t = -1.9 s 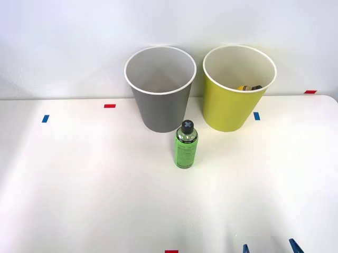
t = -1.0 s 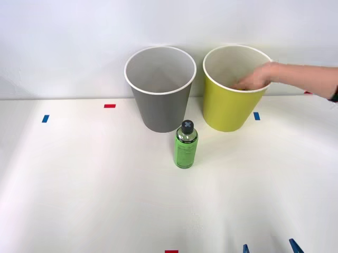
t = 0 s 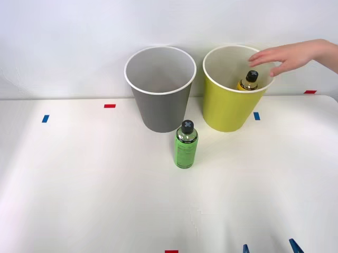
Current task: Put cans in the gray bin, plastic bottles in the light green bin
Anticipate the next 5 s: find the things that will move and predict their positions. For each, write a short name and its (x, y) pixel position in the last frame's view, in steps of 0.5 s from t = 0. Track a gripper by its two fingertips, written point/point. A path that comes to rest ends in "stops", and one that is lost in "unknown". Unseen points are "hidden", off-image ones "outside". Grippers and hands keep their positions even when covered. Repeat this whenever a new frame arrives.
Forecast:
robot's right gripper: (248, 248)/(290, 242) (248, 248)/(290, 242) (248, 248)/(290, 242) (248, 248)/(290, 242) (248, 248)/(290, 242) (237, 241)/(276, 232) (223, 224)/(261, 209) (213, 197)/(251, 185) (193, 177)/(228, 162) (179, 159)/(212, 146) (173, 149)/(204, 137)

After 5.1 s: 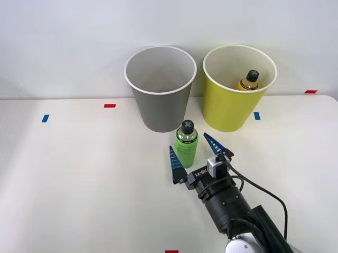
green-label plastic bottle: (186, 145) (186, 145) (186, 145) (189, 146) (207, 155) (235, 156) (266, 111) (271, 67) (258, 51) (244, 34) (239, 31)
robot's right gripper: (172, 147)/(203, 135) (168, 143)/(199, 131) (170, 141)/(200, 129) (182, 137)/(189, 134) (194, 144)/(200, 142) (231, 143)/(237, 142) (266, 94)/(273, 93) (267, 38)/(274, 38) (251, 15)/(257, 15) (240, 20)/(246, 19) (234, 17)/(242, 16)

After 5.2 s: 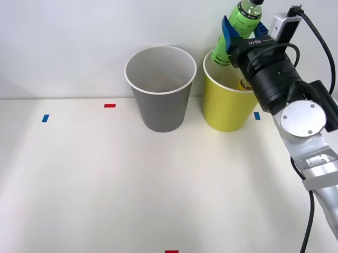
green-label plastic bottle: (237, 30) (222, 82) (222, 94) (223, 98) (223, 96) stops
robot's right gripper: (227, 18)/(247, 16) (217, 18)/(253, 16) (224, 26)/(263, 20) (266, 84)/(307, 85) (274, 137)/(317, 139) (269, 164)/(313, 164) (274, 175)/(321, 175) (272, 193)/(314, 197) (247, 218)/(288, 215) (238, 221)/(276, 215) (234, 227)/(273, 218)

